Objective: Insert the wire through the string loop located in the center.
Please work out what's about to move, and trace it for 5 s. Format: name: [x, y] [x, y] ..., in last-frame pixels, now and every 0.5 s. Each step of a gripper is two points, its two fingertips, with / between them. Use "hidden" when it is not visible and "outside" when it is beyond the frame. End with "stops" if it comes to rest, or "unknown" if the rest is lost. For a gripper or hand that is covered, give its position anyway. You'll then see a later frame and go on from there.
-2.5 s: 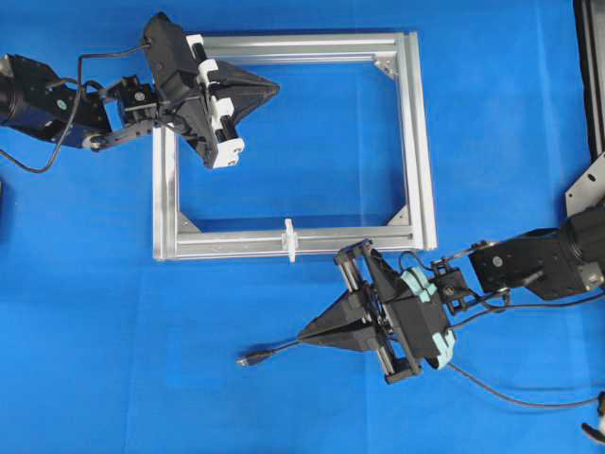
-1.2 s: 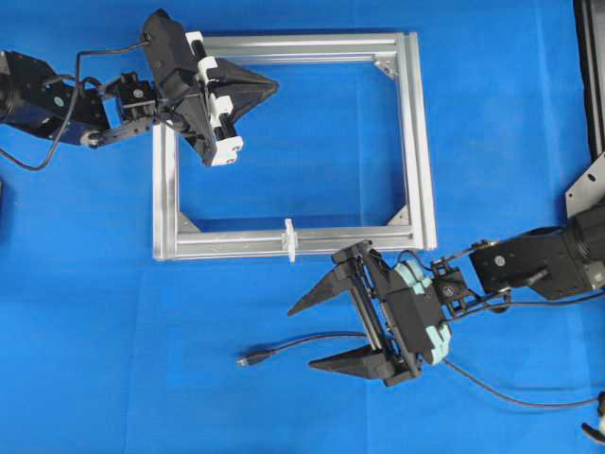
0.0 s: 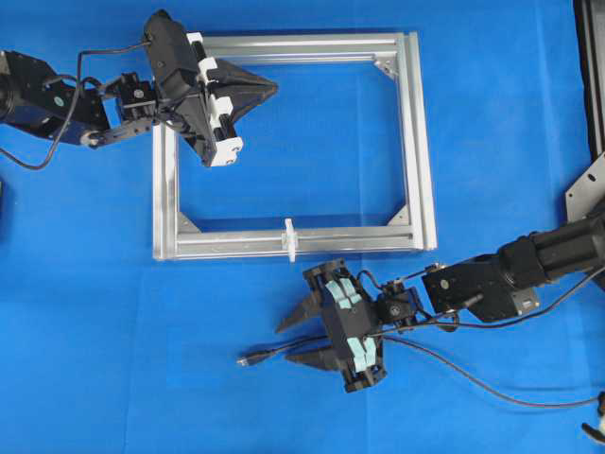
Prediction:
black wire with USB plug: [423, 351] [423, 347] [423, 342] [423, 341] [431, 335] [432, 334] [432, 334] [435, 332] [450, 323] [464, 314] [465, 291]
robot's right gripper: [285, 361]/[278, 337] [282, 350]/[281, 348] [285, 348]/[284, 346] [289, 348]/[289, 346] [301, 344]/[300, 342] [303, 343]/[303, 341] [303, 343]/[303, 341] [303, 344]/[303, 342] [307, 342]/[306, 341] [358, 325]/[357, 323] [372, 311]/[371, 310]

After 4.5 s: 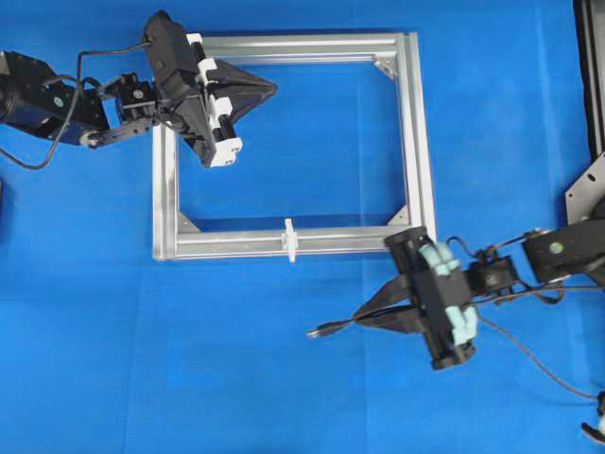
black wire with USB plug: [464, 314] [465, 291] [465, 268] [465, 250] [465, 250] [465, 250] [465, 250] [457, 252] [433, 261] [425, 264] [423, 266]
robot's right gripper: [358, 325]/[358, 323] [372, 311]/[371, 309] [358, 233]/[358, 231] [357, 229]/[357, 227] [357, 228]/[357, 227] [357, 228]/[357, 227] [357, 228]/[357, 226] [349, 231]/[349, 230] [311, 236]/[311, 234] [293, 237]/[293, 236] [293, 237]/[293, 236]

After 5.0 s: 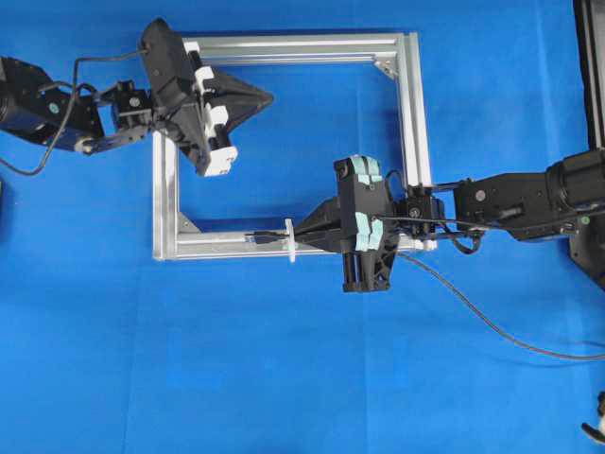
robot's left gripper: [265, 103]/[267, 107] [266, 193]/[266, 198] [262, 239]/[262, 244] [265, 236]/[263, 253] [269, 224]/[262, 288] [267, 227]/[260, 289] [269, 231]/[263, 291] [269, 231]/[263, 291] [269, 231]/[263, 291] [269, 233]/[263, 288] [266, 245]/[266, 254]

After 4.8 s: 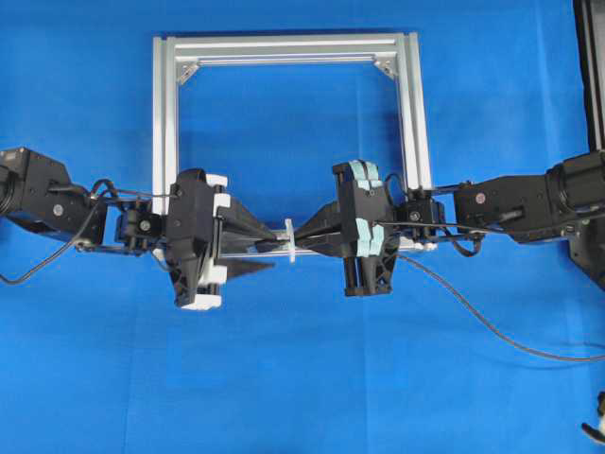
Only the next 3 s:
black wire with USB plug: [423, 268] [423, 268] [423, 268] [421, 268] [400, 276] [364, 290] [348, 294]
robot's left gripper: [265, 243]/[263, 271] [267, 243]/[266, 253] [267, 243]/[266, 253] [267, 243]/[266, 253] [228, 238]/[227, 247] [158, 227]/[157, 237] [118, 222]/[116, 232]
robot's right gripper: [293, 240]/[293, 238] [293, 241]/[293, 239] [293, 250]/[293, 231] [293, 275]/[292, 212] stops

